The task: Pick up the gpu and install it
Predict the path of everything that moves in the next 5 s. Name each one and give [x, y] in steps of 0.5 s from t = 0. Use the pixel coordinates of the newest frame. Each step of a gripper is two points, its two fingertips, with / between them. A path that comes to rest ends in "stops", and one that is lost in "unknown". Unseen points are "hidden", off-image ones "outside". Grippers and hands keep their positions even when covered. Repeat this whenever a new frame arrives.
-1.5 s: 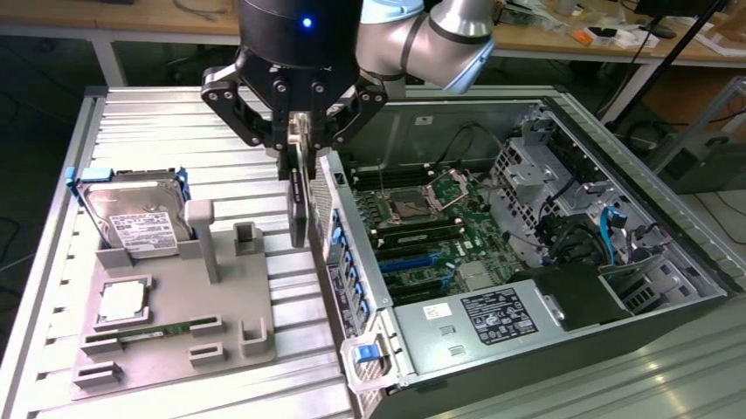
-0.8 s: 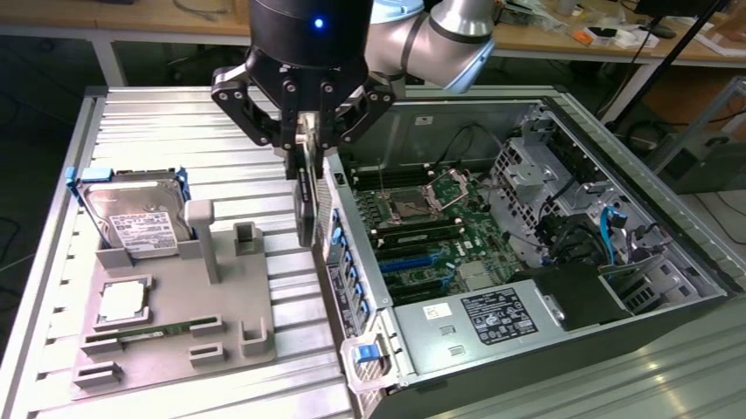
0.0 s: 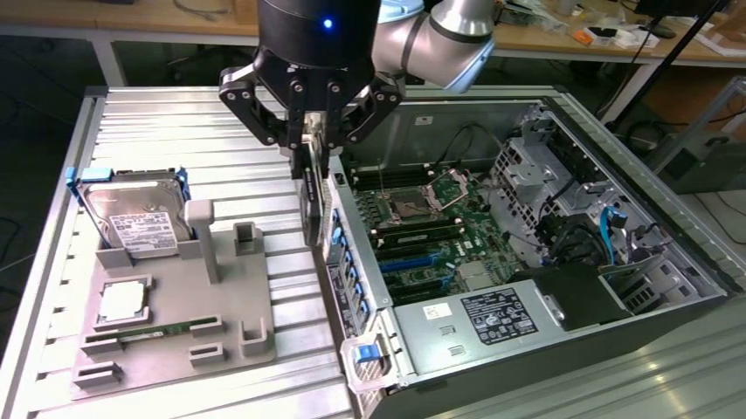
graphics card: [314, 190] [316, 189] [319, 189] [321, 189] [323, 189] [325, 189] [326, 189] [327, 188] [329, 187] stops
gripper: [320, 170]/[301, 171] [322, 170]/[303, 170] [324, 170]/[305, 170] [326, 170]/[307, 170] [327, 169]/[309, 170] [329, 169]/[310, 170] [330, 169]/[311, 170] stops

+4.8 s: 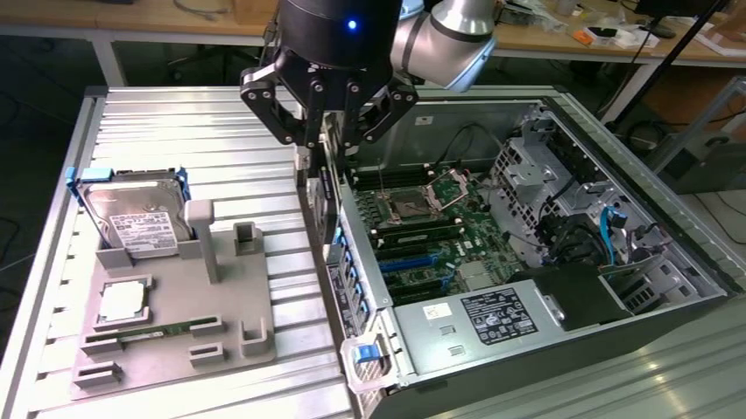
graphics card: [330, 187] [340, 186] [350, 185] [360, 184] [369, 184] [377, 183] [383, 182] [389, 181] [394, 180] [400, 179] [405, 178]
gripper: [334, 169]/[316, 169] [335, 169]/[316, 169] [337, 169]/[319, 169] [363, 167]/[345, 167] [374, 166]/[357, 166] [381, 165]/[364, 166] [387, 165]/[370, 166] [393, 164]/[377, 165] [398, 164]/[382, 165] [403, 164]/[387, 164] [409, 163]/[393, 164]

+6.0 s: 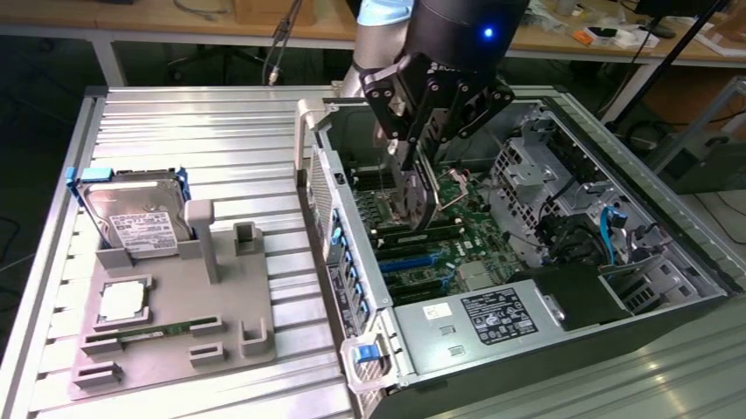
graphics card: [416, 177] [421, 176] [426, 176] [430, 175] [433, 175] [435, 175] [435, 174] [439, 174] [443, 173] [447, 172] [451, 172]
gripper: [422, 162]/[406, 163] [427, 162]/[411, 162] [432, 161]/[416, 162] [437, 161]/[421, 162] [440, 161]/[424, 161] [441, 161]/[426, 161] [442, 161]/[426, 161] [445, 160]/[430, 161] [449, 160]/[434, 161] [453, 160]/[438, 160] [457, 159]/[442, 160]

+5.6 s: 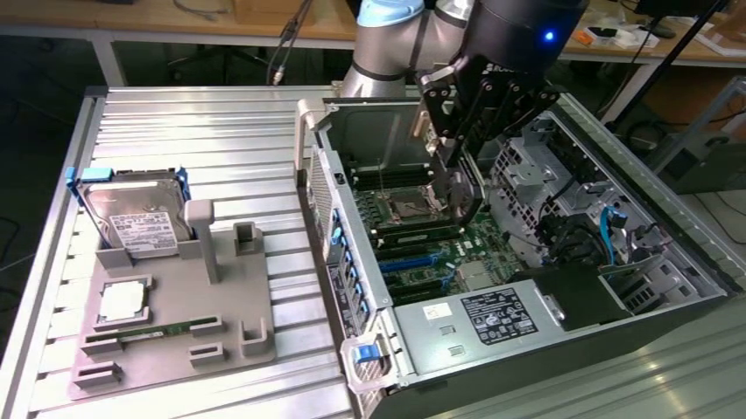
graphics card: [456, 171] [459, 170] [463, 170] [466, 169] [470, 169] [472, 169] [473, 169] [473, 169] [473, 169] [478, 168] [483, 167]
gripper: [464, 159]/[449, 159] [468, 159]/[453, 159] [473, 158]/[458, 159] [476, 158]/[462, 158] [480, 158]/[465, 158] [481, 158]/[467, 158] [481, 158]/[467, 158] [483, 157]/[469, 158] [483, 157]/[469, 158] [483, 157]/[469, 158] [490, 157]/[476, 157]

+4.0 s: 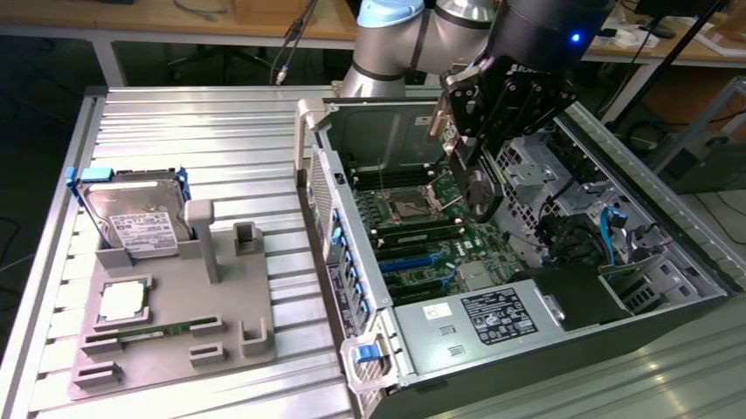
graphics card: [473, 169] [478, 168] [483, 167] [488, 166] stops
gripper: [483, 157]/[469, 158] [483, 157]/[469, 158] [490, 157]/[476, 157] [498, 156]/[484, 157] stops

